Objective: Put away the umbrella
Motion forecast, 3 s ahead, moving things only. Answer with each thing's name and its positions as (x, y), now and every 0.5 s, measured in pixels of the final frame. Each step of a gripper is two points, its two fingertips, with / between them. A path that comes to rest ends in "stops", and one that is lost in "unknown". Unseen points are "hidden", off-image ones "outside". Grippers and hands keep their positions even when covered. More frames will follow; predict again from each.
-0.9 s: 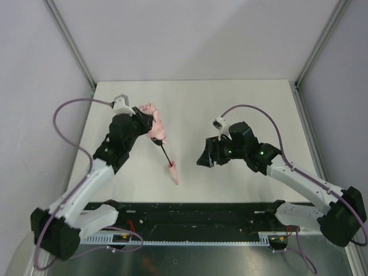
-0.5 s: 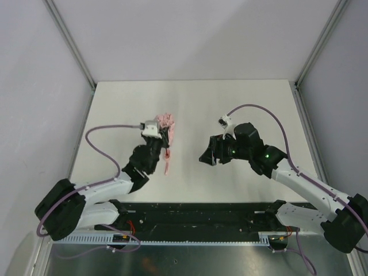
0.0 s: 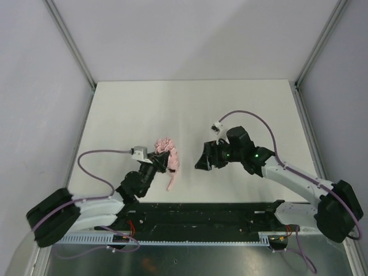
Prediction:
pink folding umbrella: (168, 156) (179, 164) (184, 159) (206, 137) (241, 108) (252, 100) (253, 99)
robot's left gripper: (165, 148)/(168, 149) (177, 156)/(179, 158) (176, 154)/(179, 156) (167, 148)/(169, 148) (179, 159)/(180, 163) (175, 161)/(172, 169) (175, 159)/(173, 166)
robot's right gripper: (195, 167)/(206, 163) (179, 171)/(187, 163) (178, 169)/(180, 166) (207, 135)/(210, 136) (245, 104)/(247, 108) (252, 94)/(257, 103) (270, 98)/(282, 111)

